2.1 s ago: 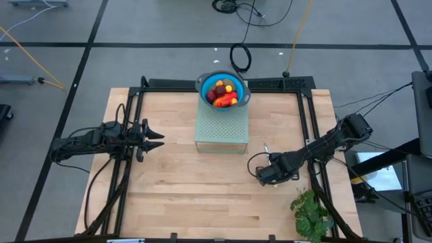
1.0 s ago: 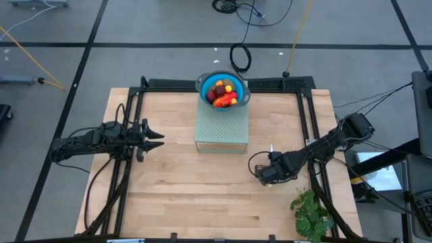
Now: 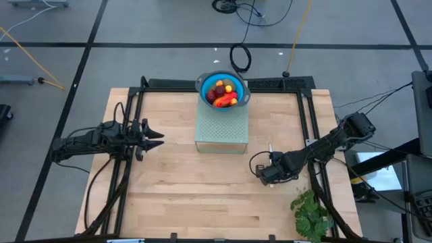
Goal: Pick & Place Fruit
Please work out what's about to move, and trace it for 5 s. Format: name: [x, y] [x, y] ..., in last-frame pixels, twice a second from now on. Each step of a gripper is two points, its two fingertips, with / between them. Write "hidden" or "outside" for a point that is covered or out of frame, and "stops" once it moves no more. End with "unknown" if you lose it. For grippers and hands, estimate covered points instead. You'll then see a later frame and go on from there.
knife with cream handle: [271, 166] [270, 158] [269, 148] [269, 136] [267, 131] [263, 131] [259, 132] [258, 136] [257, 138] stops
robot's left gripper: [165, 137]/[164, 142] [164, 136]/[163, 141] [164, 133]/[162, 137] [168, 128]/[166, 130] [183, 131]/[180, 134] [202, 138]/[201, 144] [225, 146]/[226, 152] [245, 149]/[247, 155] [249, 146]/[251, 152] [249, 143]/[252, 153] [248, 138]/[253, 151]
robot's right gripper: [271, 176]/[273, 177] [271, 172]/[274, 172] [268, 158]/[270, 159] [267, 148]/[269, 148] [264, 140]/[266, 140] [262, 140]/[263, 139] [259, 142]/[260, 141] [257, 147]/[258, 145] [257, 149]/[258, 147] [256, 149]/[257, 147] [254, 151]/[254, 149]

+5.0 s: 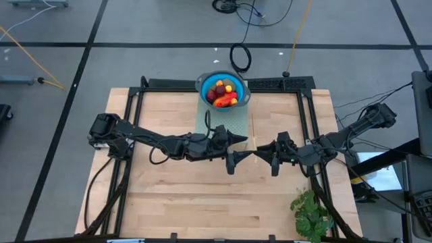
knife with cream handle: [254, 138] [254, 139] [254, 139] [254, 139] [254, 139] [252, 139] [254, 140] [252, 144] [241, 141] [234, 136] [227, 131]
robot's left gripper: [248, 138]/[253, 151] [248, 137]/[252, 149] [254, 140]/[258, 152] [255, 137]/[259, 148] [256, 137]/[259, 147] [257, 141]/[258, 145] [258, 144]/[258, 145] [256, 148]/[257, 150] [244, 144]/[244, 146] [235, 139]/[236, 141] [228, 131]/[229, 134]

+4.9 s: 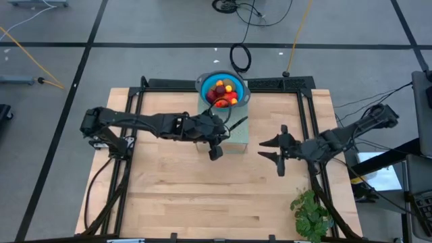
knife with cream handle: [227, 131] [225, 130] [222, 131] [221, 128] stops
robot's left gripper: [228, 132]/[229, 135] [227, 130]/[228, 133] [224, 131]/[224, 134] [221, 130]/[221, 133] [219, 127]/[219, 130] stops
robot's right gripper: [258, 151]/[259, 144] [264, 158]/[263, 151] [271, 155]/[268, 150] [270, 149]/[268, 144] stops

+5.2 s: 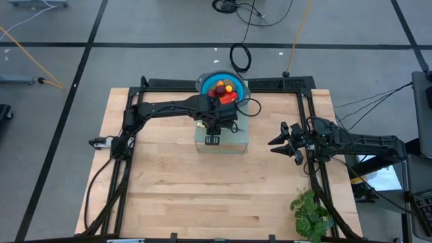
robot's left gripper: [216, 126]/[216, 131] [216, 126]/[216, 131] [216, 124]/[216, 130] [213, 125]/[214, 130] [212, 127]/[213, 132] [212, 126]/[213, 131] [211, 126]/[212, 131] [210, 125]/[210, 130] [207, 119]/[208, 124] [206, 114]/[206, 114] [209, 117]/[209, 117]

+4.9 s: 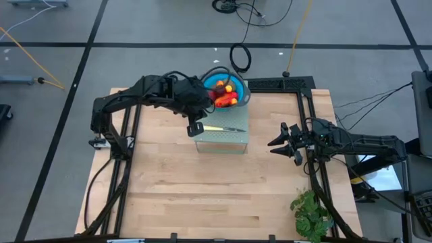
robot's left gripper: [206, 115]/[206, 115] [214, 129]/[214, 129] [204, 135]/[204, 135] [191, 140]/[191, 140] [175, 140]/[175, 140] [164, 140]/[164, 140] [161, 141]/[161, 141] [163, 143]/[163, 143] [167, 149]/[167, 149] stops

